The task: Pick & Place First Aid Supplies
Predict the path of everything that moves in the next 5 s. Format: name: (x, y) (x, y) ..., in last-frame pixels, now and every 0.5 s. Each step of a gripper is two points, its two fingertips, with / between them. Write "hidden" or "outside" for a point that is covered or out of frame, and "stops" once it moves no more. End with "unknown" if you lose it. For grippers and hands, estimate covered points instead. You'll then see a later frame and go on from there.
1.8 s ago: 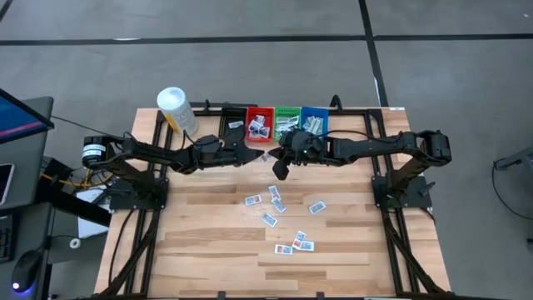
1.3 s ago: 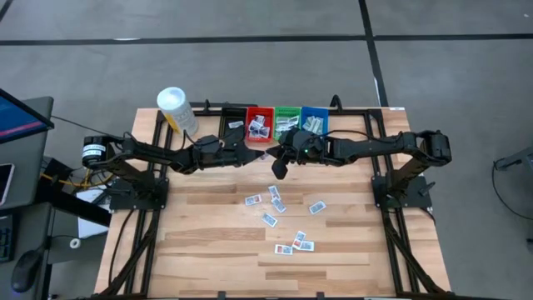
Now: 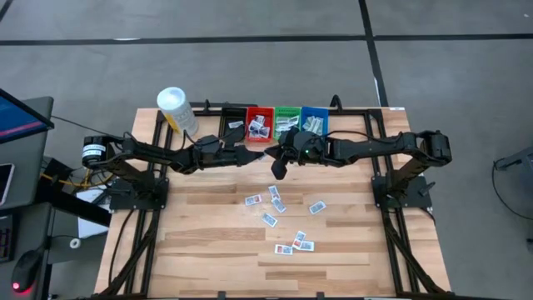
small white sachet: (262, 155) (262, 154) (257, 137) (244, 133) (233, 130) stops
robot's left gripper: (264, 154)/(264, 154) (264, 154)/(264, 154) (258, 136)/(258, 136) (233, 114)/(233, 114) (232, 113)/(233, 114) (237, 122)/(240, 124) (252, 166)/(253, 169) (254, 175)/(255, 178) stops
robot's right gripper: (265, 151)/(266, 151) (265, 156)/(268, 150) (274, 177)/(279, 167) (276, 188)/(280, 179) (277, 183)/(281, 176) (281, 183)/(285, 176) (304, 204)/(306, 196) (315, 216)/(316, 208) (316, 211)/(317, 204) stops

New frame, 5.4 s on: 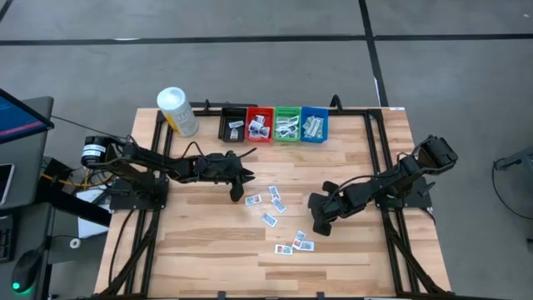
robot's right gripper: (315, 209)/(316, 209) (307, 208)/(307, 208) (307, 205)/(307, 200) (308, 214)/(308, 206) (300, 202)/(302, 194) (318, 202)/(319, 195) (320, 212)/(321, 205) (321, 210)/(321, 209) (309, 209)/(309, 209) (271, 200)/(271, 200) (245, 182)/(245, 182)

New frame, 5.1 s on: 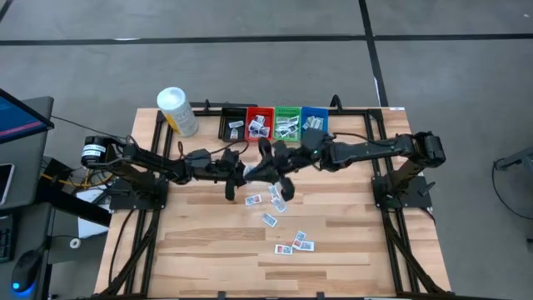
white and blue sachet: (248, 172) (256, 175) (256, 176) (256, 176) (257, 177) (257, 177) (257, 176) (257, 175) (257, 174) (259, 172) (261, 168)
robot's left gripper: (260, 174)/(260, 177) (257, 162)/(255, 166) (257, 162)/(255, 168) (254, 162)/(252, 167) (253, 163)/(251, 169) (253, 163)/(251, 169) (253, 163)/(251, 169) (252, 161)/(250, 167) (251, 158)/(250, 164) (252, 160)/(250, 166) (252, 165)/(250, 170)
robot's right gripper: (245, 178)/(245, 178) (254, 179)/(254, 179) (257, 185)/(257, 185) (256, 182)/(256, 182) (256, 181)/(256, 181) (256, 181)/(256, 181) (255, 180)/(255, 180) (255, 178)/(255, 178) (255, 177)/(255, 177) (258, 178)/(258, 178) (259, 163)/(259, 163)

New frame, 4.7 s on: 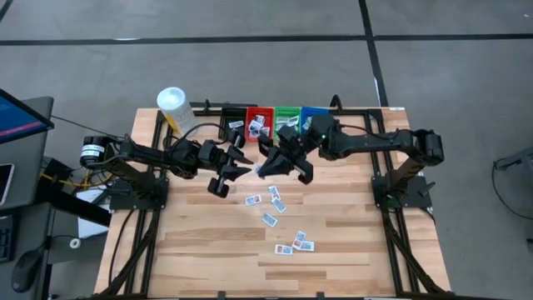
robot's left gripper: (253, 163)/(251, 168) (253, 165)/(251, 170) (259, 169)/(258, 174) (260, 169)/(258, 175) (260, 168)/(258, 173) (260, 168)/(258, 173) (260, 167)/(258, 172) (260, 168)/(259, 170) (259, 170)/(259, 170) (263, 167)/(263, 168) (266, 170)/(266, 170)

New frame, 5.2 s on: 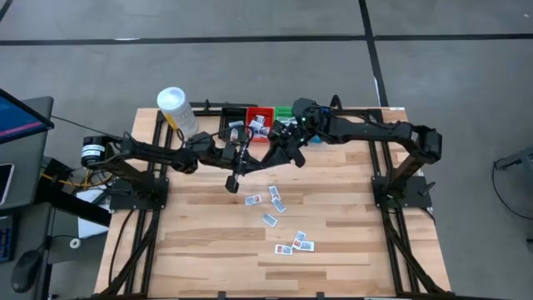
white and blue sachet: (262, 167) (262, 158) (260, 147) hidden (238, 120) stops
robot's left gripper: (266, 168)/(266, 168) (264, 159)/(264, 160) (256, 136)/(256, 137) (235, 111)/(235, 111) (236, 117)/(237, 118) (234, 123)/(239, 127) (244, 139)/(247, 143) (254, 158)/(255, 164) (257, 164)/(258, 170) stops
robot's right gripper: (264, 164)/(262, 161) (267, 156)/(266, 154) (282, 162)/(283, 158) (291, 180)/(294, 177) (291, 184)/(294, 181) (291, 186)/(294, 183) (291, 194)/(294, 190) (307, 237)/(307, 231) (310, 248)/(310, 243) (310, 248)/(310, 242) (315, 242)/(315, 240)

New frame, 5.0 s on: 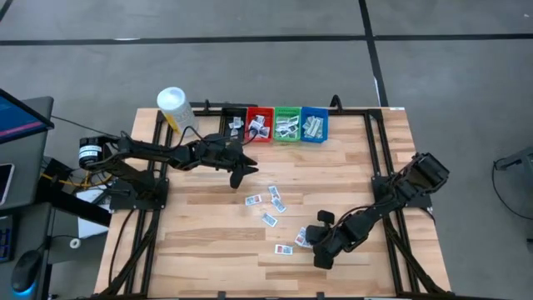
white sachet with red mark: (307, 243) (306, 245) (309, 241) (310, 239) (311, 238) (310, 237) (304, 223) (296, 200) (288, 182) (280, 171) (272, 161)
white sachet with red mark: (301, 236) (301, 238) (302, 234) (303, 232) (304, 232) (303, 231) (298, 228) (290, 223) (286, 220) stops
robot's left gripper: (257, 165)/(258, 170) (257, 165)/(258, 170) (257, 164)/(258, 170) (257, 164)/(258, 170) (257, 164)/(258, 170) (257, 164)/(258, 170) (257, 164)/(258, 170) (257, 165)/(259, 170) (261, 159)/(263, 161) (263, 157)/(264, 158) (263, 155)/(264, 156)
robot's right gripper: (315, 242)/(315, 240) (313, 245)/(313, 244) (310, 250)/(311, 237) (314, 241)/(315, 232) (316, 236)/(316, 236) (315, 238)/(315, 238) (314, 227)/(314, 227) (303, 208)/(303, 208) (295, 179)/(295, 179) (278, 167)/(278, 167) (276, 162)/(276, 162)

